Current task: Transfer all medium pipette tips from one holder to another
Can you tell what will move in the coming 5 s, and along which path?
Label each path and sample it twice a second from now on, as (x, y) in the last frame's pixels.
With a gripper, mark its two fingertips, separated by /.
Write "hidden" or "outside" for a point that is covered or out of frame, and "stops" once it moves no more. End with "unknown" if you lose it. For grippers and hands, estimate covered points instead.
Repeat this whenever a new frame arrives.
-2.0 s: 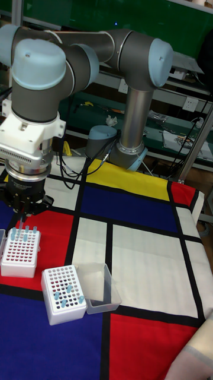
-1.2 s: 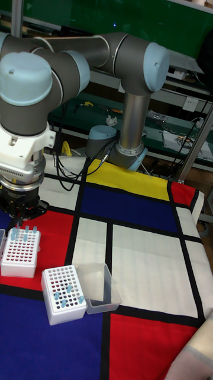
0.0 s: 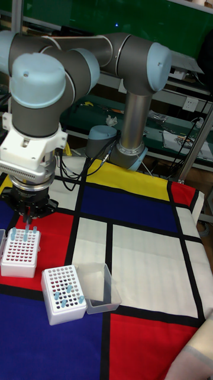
blue pipette tip: (27, 228) (32, 231) (37, 234) (37, 232) (36, 229) (35, 228) (34, 229) (34, 229) (34, 229) (33, 229) (33, 232)
black two-finger gripper: (25, 222)/(30, 223) (30, 225)/(35, 226) (35, 228)/(40, 229) (35, 226)/(40, 228) (34, 224)/(39, 225) (33, 223)/(38, 224) (32, 224)/(37, 226) (32, 225)/(37, 226) (31, 225)/(36, 226) (30, 226)/(36, 227) (29, 228)/(35, 228)

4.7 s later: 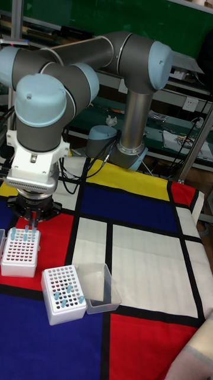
blue pipette tip: (33, 229) (33, 234) (33, 240) hidden hidden hidden hidden hidden hidden hidden hidden
black two-finger gripper: (30, 226)/(36, 227) (29, 229)/(34, 230) (28, 232)/(33, 232) (28, 242)/(32, 243) (27, 255)/(31, 256) (26, 268)/(29, 269) (25, 269)/(29, 270) (26, 270)/(31, 270) (28, 273)/(38, 274) (41, 277)/(51, 278) (54, 281)/(64, 282)

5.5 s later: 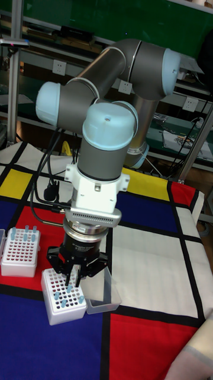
blue pipette tip: (69, 291) (69, 291) (69, 291) (69, 291) (69, 291) (69, 292) (69, 293) (70, 289) (72, 284) (73, 278) (70, 273)
blue pipette tip: (57, 297) (57, 297) (57, 297) (57, 297) (57, 298) (57, 300) stops
black two-finger gripper: (67, 285)/(77, 287) (66, 288)/(76, 289) (65, 291)/(75, 292) (66, 293)/(74, 294) (66, 293)/(73, 294) (66, 293)/(73, 294) (67, 293)/(73, 294) (67, 289)/(74, 291) (69, 283)/(75, 285) (71, 277)/(77, 278) (68, 272)/(74, 273)

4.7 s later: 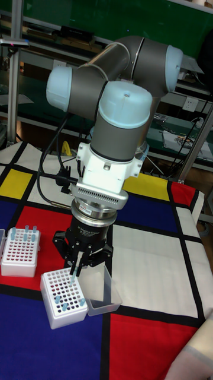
blue pipette tip: (74, 276) (67, 272) (52, 263) (35, 253) (20, 252) (14, 254) (13, 255) (12, 252) (12, 246) (12, 240) (12, 238)
black two-finger gripper: (71, 274)/(78, 276) (65, 270)/(71, 272) (50, 262)/(56, 264) (32, 253)/(38, 254) (17, 251)/(24, 253) (11, 252)/(18, 254) (10, 253)/(17, 255) (9, 250)/(16, 252) (9, 244)/(16, 246) (9, 238)/(15, 240) (8, 236)/(15, 238)

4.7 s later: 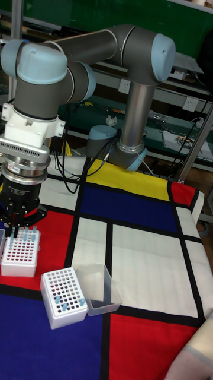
blue pipette tip: (12, 238) (12, 238) (12, 238) (13, 238) (14, 238) (14, 242) (13, 246) (13, 247) (13, 247) hidden hidden
black two-finger gripper: (8, 236)/(15, 238) (8, 236)/(15, 237) (9, 236)/(16, 237) (10, 236)/(17, 237) (11, 237)/(18, 237) (10, 238)/(18, 239) (10, 239)/(18, 240) (15, 248)/(24, 249) (21, 258)/(30, 259) (25, 267)/(31, 267) (29, 275)/(33, 275)

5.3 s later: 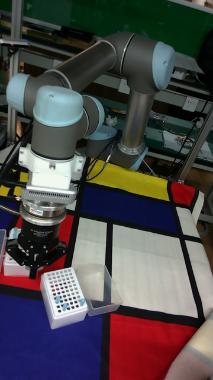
black two-finger gripper: (31, 278)/(34, 279) (35, 282)/(45, 282) (40, 288)/(53, 287) (44, 296)/(58, 294) (48, 298)/(61, 297) (51, 300)/(64, 299) (53, 301)/(64, 300) (53, 301)/(63, 301) (54, 301)/(62, 301) (55, 301)/(62, 301) (56, 300)/(62, 300)

